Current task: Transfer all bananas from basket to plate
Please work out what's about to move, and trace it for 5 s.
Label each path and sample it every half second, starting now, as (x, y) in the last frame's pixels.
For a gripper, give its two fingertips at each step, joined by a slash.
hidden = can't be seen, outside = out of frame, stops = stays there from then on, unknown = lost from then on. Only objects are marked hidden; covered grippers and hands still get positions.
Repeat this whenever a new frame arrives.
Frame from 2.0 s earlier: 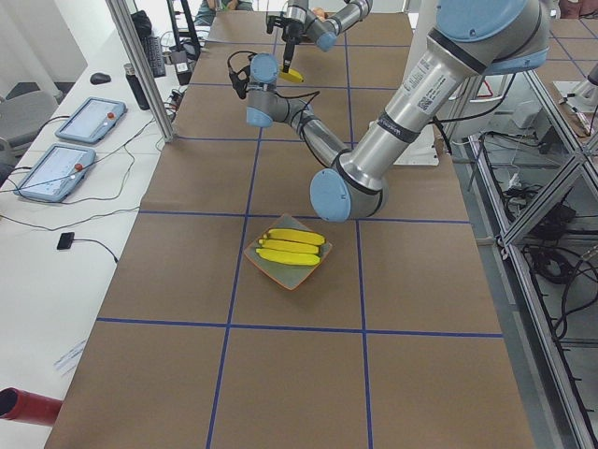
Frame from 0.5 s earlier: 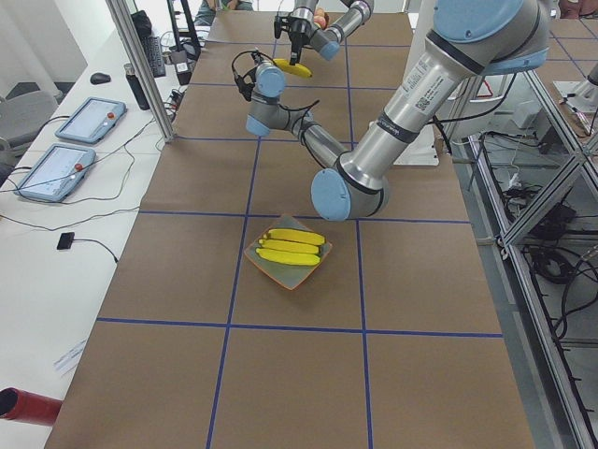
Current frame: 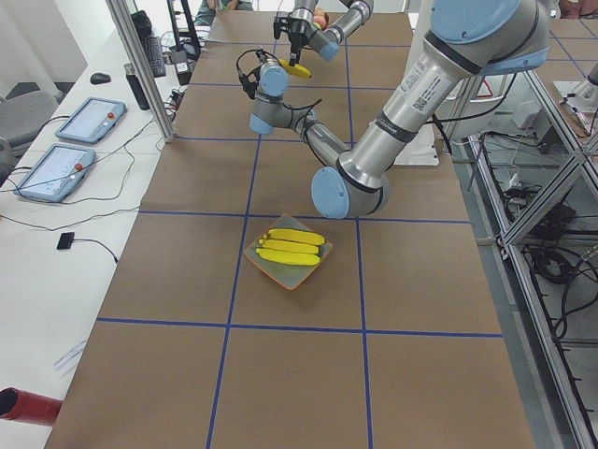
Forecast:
yellow banana: (292, 68) (292, 68) (292, 72) (287, 108) (283, 145) (278, 181) (278, 214) (278, 248) (279, 278) (282, 274) (285, 271)
robot's left gripper: (274, 78)/(262, 55) (275, 75)/(265, 55) (273, 72)/(268, 61) (273, 82)/(268, 71) (268, 131)/(265, 119) (263, 191)/(262, 179) (265, 237)/(266, 224) (271, 270)/(271, 257) (269, 274)/(268, 261) (272, 274)/(270, 261) (280, 272)/(279, 260)
robot's right gripper: (292, 65)/(292, 73) (292, 65)/(292, 73) (291, 63)/(291, 72) (291, 52)/(290, 68) (284, 54)/(284, 66) (277, 62)/(278, 70) (272, 66)/(273, 73) (272, 67)/(274, 73) (273, 67)/(275, 73) (272, 62)/(273, 64) (269, 54)/(268, 52)

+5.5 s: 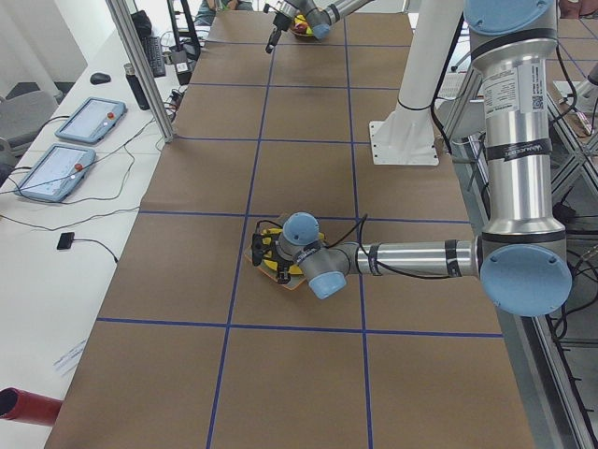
robot's left gripper: (277, 276)/(277, 253) (271, 244)/(271, 218) (261, 235)/(266, 209) (251, 258)/(261, 232) (252, 286)/(263, 259) (259, 292)/(268, 264) (259, 290)/(269, 261) (252, 299)/(264, 271) (260, 304)/(270, 275) (262, 301)/(272, 272) (265, 293)/(275, 264)
robot's right gripper: (268, 53)/(267, 50) (267, 49)/(267, 47) (265, 27)/(265, 23) (272, 12)/(270, 5) (289, 10)/(286, 2) (294, 10)/(292, 3) (293, 11)/(291, 3) (292, 13)/(289, 5) stops

